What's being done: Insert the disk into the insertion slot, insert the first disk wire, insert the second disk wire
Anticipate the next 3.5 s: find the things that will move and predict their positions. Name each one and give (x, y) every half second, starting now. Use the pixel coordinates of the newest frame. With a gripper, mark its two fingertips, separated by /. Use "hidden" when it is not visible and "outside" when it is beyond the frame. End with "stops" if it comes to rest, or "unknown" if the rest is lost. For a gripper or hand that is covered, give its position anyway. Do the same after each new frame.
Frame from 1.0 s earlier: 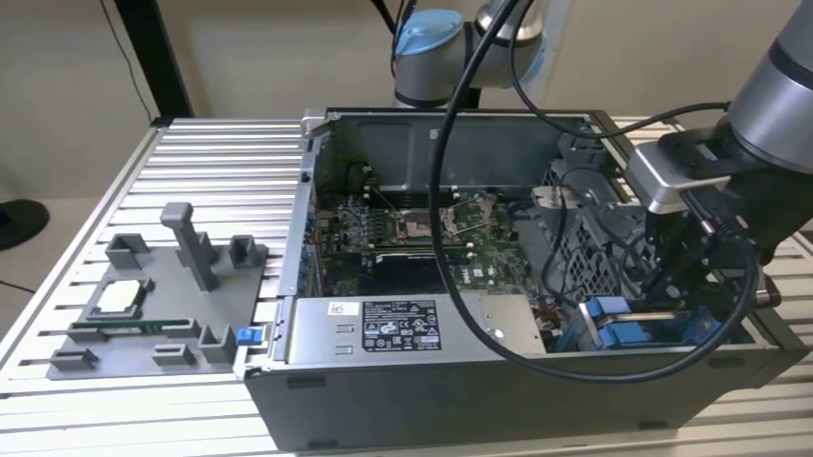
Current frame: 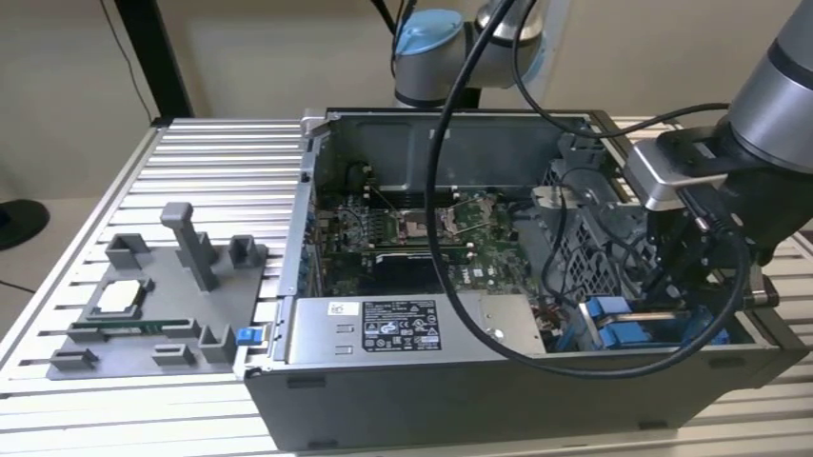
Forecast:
gripper: (658, 291)/(658, 291) (657, 290)/(657, 290) (655, 292)/(655, 292) (654, 296)/(654, 296) (652, 300)/(652, 300) (637, 256)/(681, 334) (642, 249)/(687, 327) (652, 232)/(701, 311)

